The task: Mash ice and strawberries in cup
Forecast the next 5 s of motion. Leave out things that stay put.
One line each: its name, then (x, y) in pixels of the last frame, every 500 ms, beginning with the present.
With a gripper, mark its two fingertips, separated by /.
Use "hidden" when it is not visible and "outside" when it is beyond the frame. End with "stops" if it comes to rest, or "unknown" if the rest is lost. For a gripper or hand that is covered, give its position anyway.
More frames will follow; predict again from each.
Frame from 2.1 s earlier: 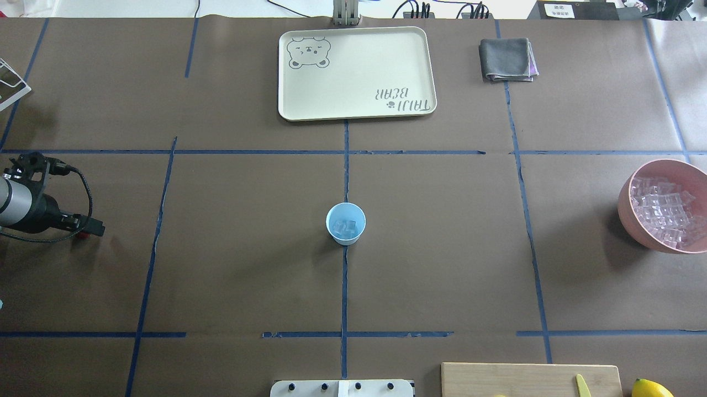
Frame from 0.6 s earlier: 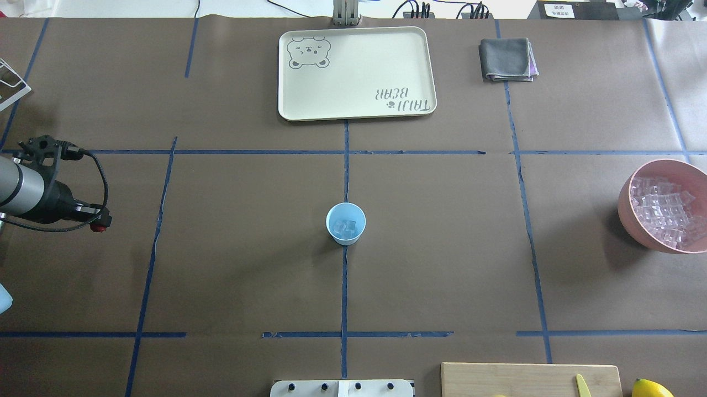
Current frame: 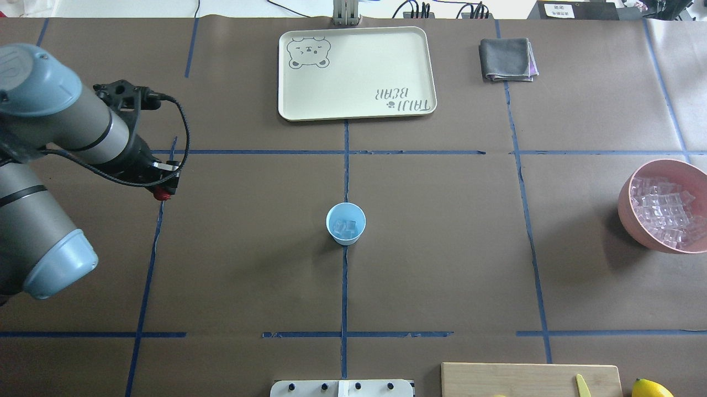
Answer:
red strawberry: (162, 193) (273, 219) (335, 227) (349, 223) stops
robot's left gripper: (161, 190)/(176, 191) (283, 221)/(299, 219) (340, 226)/(355, 224) (341, 215)/(356, 213) (332, 213)/(363, 210) (318, 209)/(365, 205) (232, 183)/(278, 189) (71, 154)/(115, 170) outside outside outside

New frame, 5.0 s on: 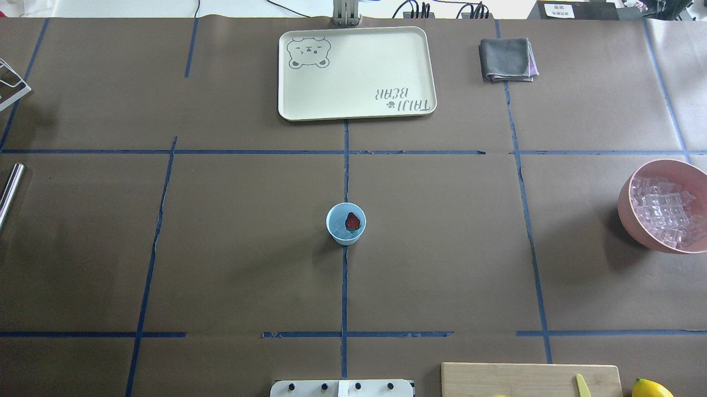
steel muddler with black tip: (4, 207) (4, 207) (4, 207) (4, 207) (5, 207) (8, 204) (25, 183) (63, 145) (119, 118) (223, 127) (299, 139)
robot's left gripper: outside outside/(13, 182) outside/(26, 183) outside/(32, 188) (3, 184)/(30, 189) (16, 184)/(28, 186) (34, 163)/(45, 167) (81, 118)/(89, 123) (134, 87)/(141, 95) (253, 111)/(258, 121) (335, 98)/(341, 110)

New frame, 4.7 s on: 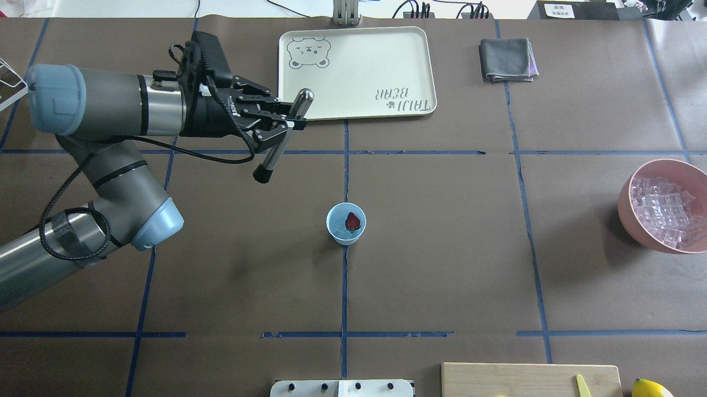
steel muddler with black tip: (283, 136) (313, 143) (344, 150) (356, 170) (355, 190) (354, 203) (351, 209) (353, 189) (353, 158) (332, 153) (275, 163)
robot's left gripper: (298, 111)/(304, 122) (354, 84)/(362, 98) (375, 99)/(383, 115) (368, 146)/(374, 162) (367, 173)/(372, 188) (363, 182)/(368, 197) (359, 191)/(364, 205) (361, 171)/(367, 186) (367, 126)/(376, 139) (354, 124)/(364, 136) (293, 133)/(304, 145)

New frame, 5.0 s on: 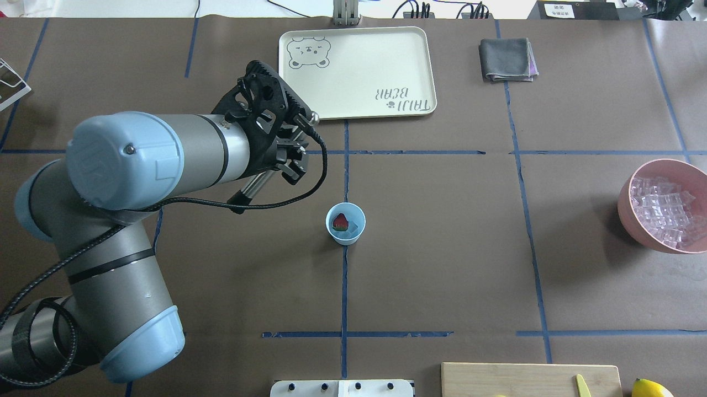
steel muddler with black tip: (273, 163) (166, 152) (45, 134) hidden hidden hidden (4, 212) (6, 212) stops
robot's left gripper: (290, 133)/(302, 145) (192, 124)/(203, 136) (63, 111)/(77, 119) outside/(1, 130) outside outside/(2, 169) (8, 185)/(21, 186) (10, 189)/(27, 190) outside/(38, 185) outside/(10, 173) outside

